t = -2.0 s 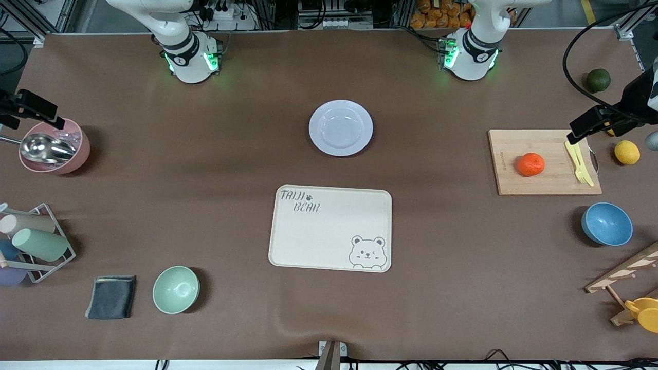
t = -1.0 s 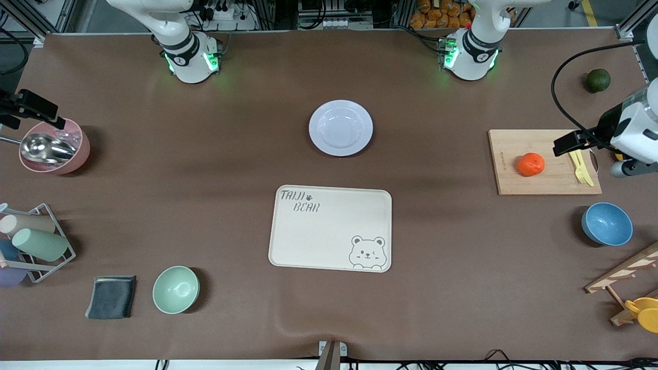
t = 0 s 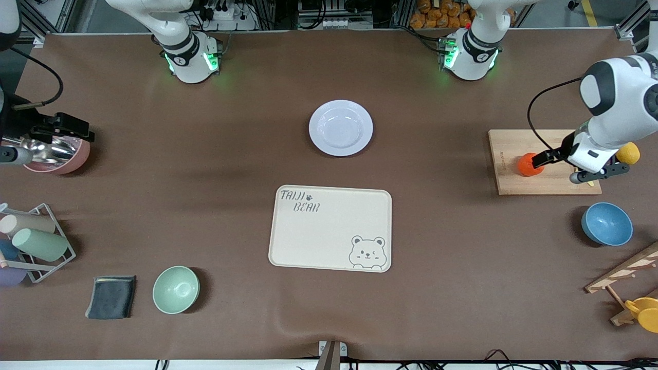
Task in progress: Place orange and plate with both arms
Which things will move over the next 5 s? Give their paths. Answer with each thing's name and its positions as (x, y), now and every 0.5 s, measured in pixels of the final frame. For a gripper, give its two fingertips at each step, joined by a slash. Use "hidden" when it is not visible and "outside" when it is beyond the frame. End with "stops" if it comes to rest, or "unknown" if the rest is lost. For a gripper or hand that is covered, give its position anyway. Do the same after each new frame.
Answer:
orange: (531, 164) (531, 164) (532, 164) (534, 162) (536, 159) (537, 157) (535, 156) (533, 155) (522, 161) (503, 174) (485, 186)
robot's left gripper: (535, 166)/(564, 160) (532, 168)/(558, 162) (526, 172)/(551, 166) (537, 172)/(563, 168) (534, 175)/(560, 171) (525, 172)/(549, 166) (523, 169)/(547, 163) (520, 164)/(544, 158) (522, 161)/(542, 156) (530, 175)/(550, 171) (473, 195)/(495, 187)
robot's right gripper: (54, 140)/(93, 138) (86, 148)/(123, 144) (105, 153)/(141, 148) (133, 164)/(167, 157) (191, 168)/(221, 155) (218, 163)/(244, 151) (230, 157)/(255, 148) (239, 154)/(265, 147) stops

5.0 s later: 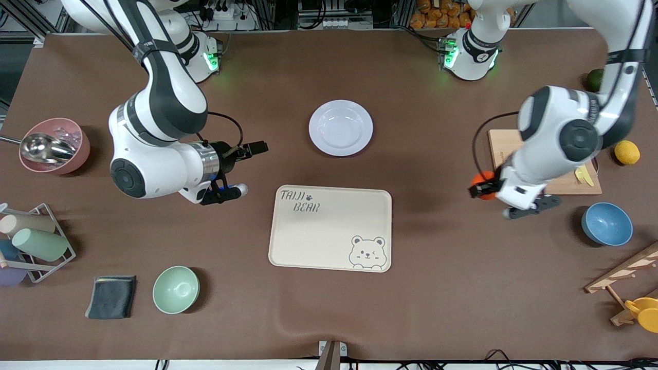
orange: (485, 186) hidden hidden hidden (335, 129) stops
robot's left gripper: (476, 195)/(499, 188) (376, 160)/(395, 148) (332, 137)/(348, 125) (327, 141)/(345, 125) (359, 171)/(380, 149) (448, 215)/(475, 193) (530, 200)/(565, 183) (570, 150)/(614, 143) (572, 147)/(616, 143) (574, 147)/(618, 143) (579, 148)/(623, 143)
robot's right gripper: (239, 154)/(266, 147) (223, 169)/(249, 162) (197, 191)/(219, 182) (208, 180)/(230, 170) (230, 162)/(249, 154) (251, 145)/(269, 139) (271, 133)/(288, 130) (283, 126)/(297, 123) (294, 125)/(307, 120) (304, 123)/(316, 119) (310, 121)/(322, 116)

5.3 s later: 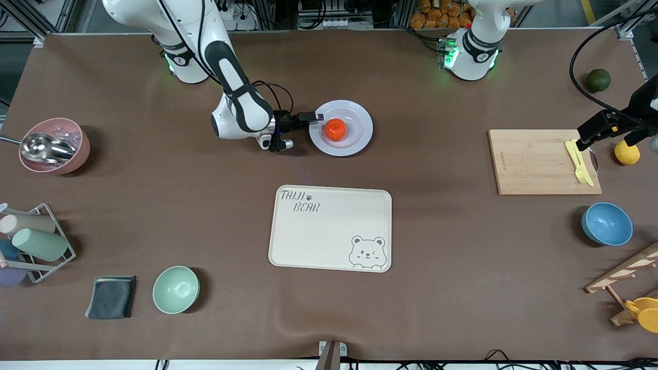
orange: (335, 129) (335, 129) (335, 129) (336, 130) (341, 130) (345, 131) (351, 136) (359, 158) (357, 182) (351, 197) (346, 208)
white plate: (340, 127) (340, 127) (340, 127) (341, 128) (345, 129) (348, 130) (353, 135) (361, 158) (359, 182) (354, 197) (348, 207)
robot's left gripper: (580, 148)/(625, 143) (579, 144)/(623, 139) (578, 143)/(622, 138) (577, 144)/(620, 139) (574, 145)/(618, 140) (573, 146)/(615, 141) (571, 146)/(614, 141) stops
robot's right gripper: (311, 121)/(323, 117) (321, 119)/(333, 115) (322, 119)/(333, 114) (324, 119)/(331, 116) (328, 120)/(329, 119) (332, 121)/(333, 120) (336, 125)/(338, 124) (349, 141)/(350, 141) (343, 167)/(345, 167) (336, 179)/(338, 180) (330, 191)/(331, 192)

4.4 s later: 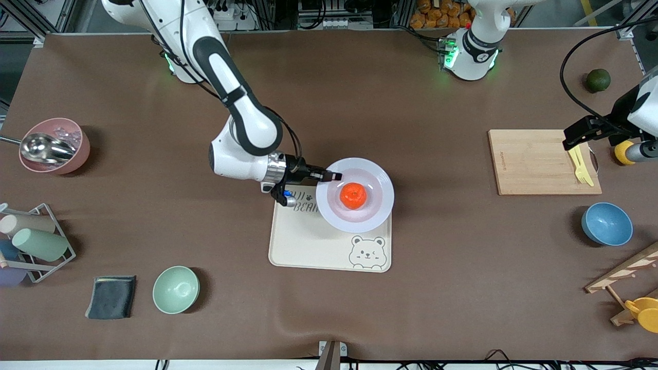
orange: (353, 195) (347, 206) (342, 215) (339, 222) stops
white plate: (355, 195) (349, 205) (344, 214) (341, 222) stops
robot's right gripper: (340, 176)/(341, 177) (329, 190)/(330, 191) (325, 199)/(326, 200) (325, 206)/(326, 207) (324, 208)/(326, 209) (324, 208)/(326, 209) (320, 207)/(331, 211) (314, 209)/(328, 213) (295, 213)/(308, 217) (272, 201)/(287, 204) (186, 191)/(208, 189)

